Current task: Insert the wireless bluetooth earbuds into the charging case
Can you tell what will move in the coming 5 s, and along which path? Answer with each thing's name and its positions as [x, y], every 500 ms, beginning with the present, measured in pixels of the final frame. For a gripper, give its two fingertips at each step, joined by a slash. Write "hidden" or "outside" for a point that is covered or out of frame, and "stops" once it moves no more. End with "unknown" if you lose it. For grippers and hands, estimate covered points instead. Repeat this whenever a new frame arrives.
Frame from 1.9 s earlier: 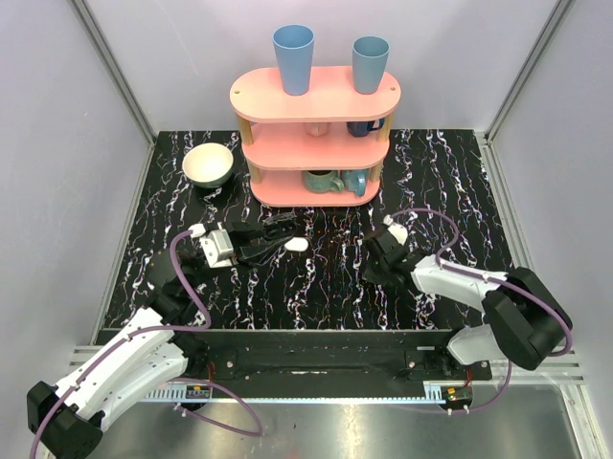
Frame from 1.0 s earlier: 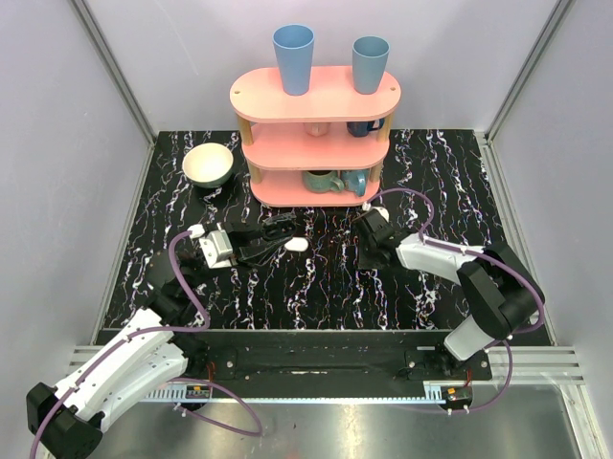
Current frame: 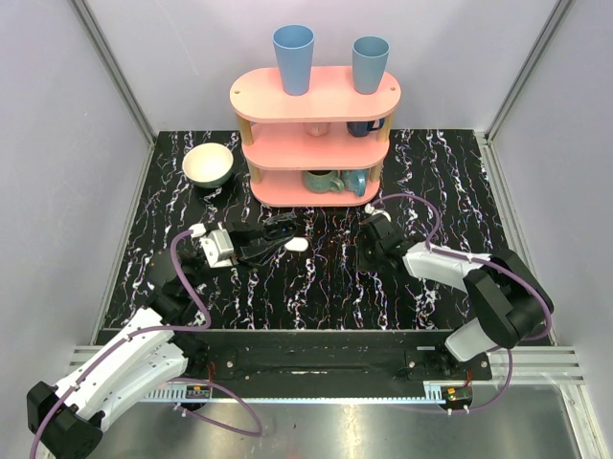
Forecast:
small black earbud: hidden hidden hidden hidden hidden hidden hidden [331, 273] [331, 261] [338, 232] [335, 222]
robot's right gripper: [353, 266]/[360, 266] [348, 266]/[354, 266] [344, 268]/[350, 268] [339, 268]/[345, 268] [337, 270]/[342, 270] [335, 272]/[341, 272] [332, 273]/[338, 272] [333, 272]/[334, 272] [332, 262]/[333, 262] [337, 231]/[338, 230] [337, 208]/[337, 207]

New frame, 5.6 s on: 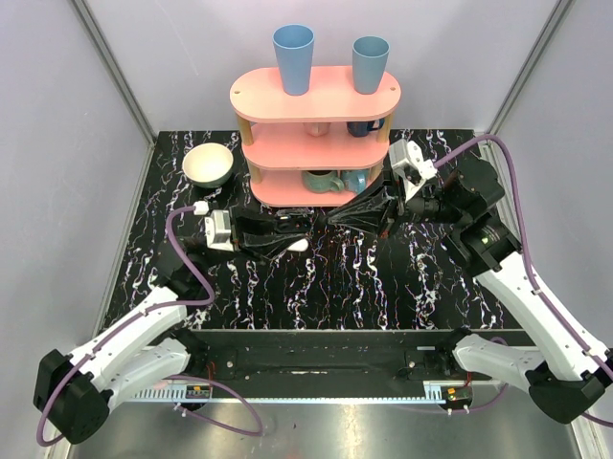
black charging case: [294, 221] [294, 221] [295, 220] [295, 220] [296, 220] [296, 220] [297, 220] [297, 219] [298, 219] [304, 220] [310, 221]
small black earbud: [326, 221] [320, 221] [315, 221] [309, 221] [308, 222] [308, 222] [308, 223] hidden hidden hidden hidden
robot's left gripper: [301, 221]/[303, 231] [303, 221]/[305, 232] [304, 220]/[306, 231] [306, 219]/[307, 230] [306, 218]/[308, 229] [307, 221]/[309, 231] [306, 218]/[307, 229] [304, 218]/[305, 229] [305, 220]/[306, 230] [313, 224]/[314, 235] [319, 222]/[320, 232]
robot's right gripper: [330, 219]/[330, 218] [321, 219]/[321, 218] [316, 223]/[315, 222] [312, 222]/[312, 221] [311, 217]/[311, 215] [312, 222]/[312, 221] [317, 230]/[316, 216] [327, 224]/[330, 203] [314, 191]/[334, 164] [303, 193]/[323, 171] [308, 209]/[326, 184]

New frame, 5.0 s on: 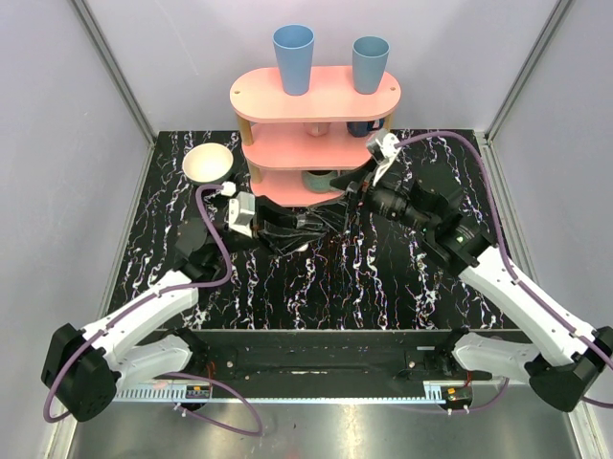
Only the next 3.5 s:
black charging case: [310, 221] [317, 235] [325, 252] [326, 260] stops
robot's left gripper: [319, 221]/[320, 231] [334, 232]/[337, 236] [335, 257]/[338, 256] [335, 263]/[338, 261] [331, 266]/[338, 262] [319, 276]/[329, 271] [288, 236]/[310, 236] [244, 203]/[276, 200]
robot's right gripper: [311, 208]/[330, 183] [354, 192]/[386, 196] [356, 203]/[386, 211] [356, 205]/[386, 212] [354, 209]/[384, 216] [354, 210]/[384, 217] [363, 208]/[395, 213] [400, 204]/[429, 216]

